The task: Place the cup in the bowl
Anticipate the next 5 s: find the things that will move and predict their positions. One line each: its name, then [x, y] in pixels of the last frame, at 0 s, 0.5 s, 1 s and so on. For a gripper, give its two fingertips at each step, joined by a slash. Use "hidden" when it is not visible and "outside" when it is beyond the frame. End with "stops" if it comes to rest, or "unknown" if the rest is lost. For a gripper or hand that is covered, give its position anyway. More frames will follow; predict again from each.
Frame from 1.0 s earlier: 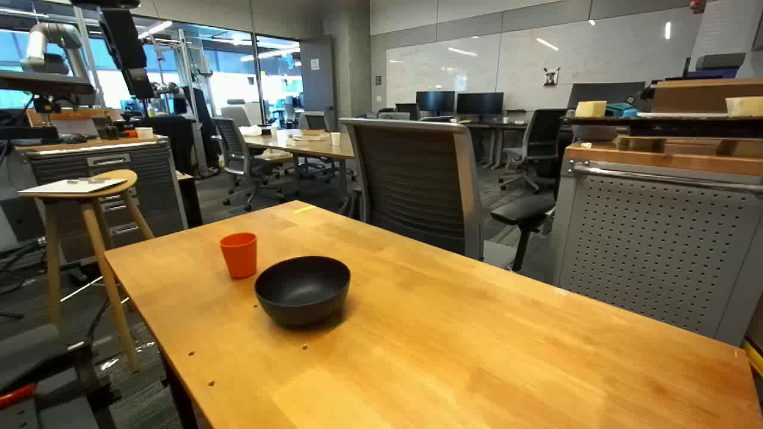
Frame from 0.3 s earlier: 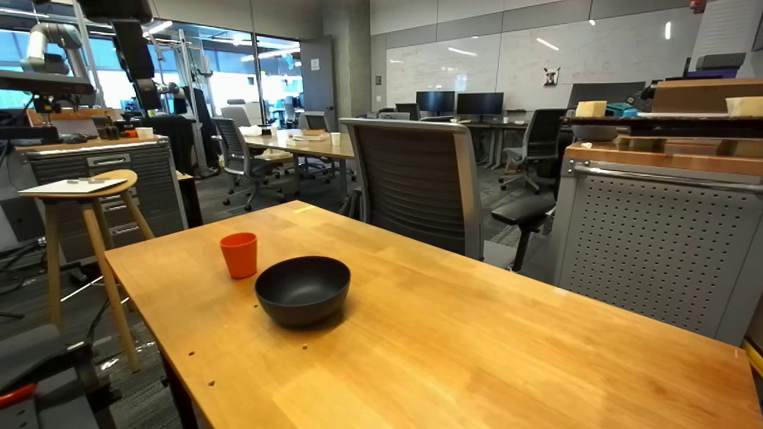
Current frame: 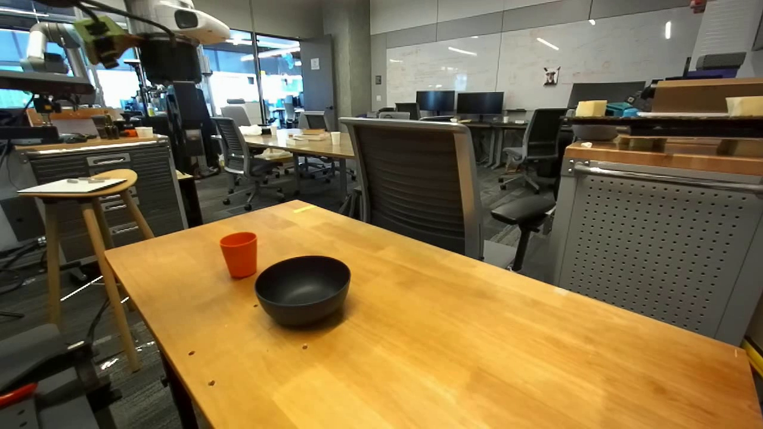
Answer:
orange cup: [238, 255] [238, 255] [238, 255] [240, 255] [245, 254] [256, 240] [274, 201] [285, 211] [292, 236] [298, 261] [301, 280]
gripper: [198, 156]/[189, 157] [251, 196]/[234, 192] [261, 233]/[245, 225] [253, 257]/[241, 246] [257, 262]/[253, 258] [259, 239]/[258, 238] [275, 191]/[274, 190] [280, 208]/[280, 207] [286, 257]/[286, 257] [296, 269]/[297, 267] [294, 247]/[299, 239]

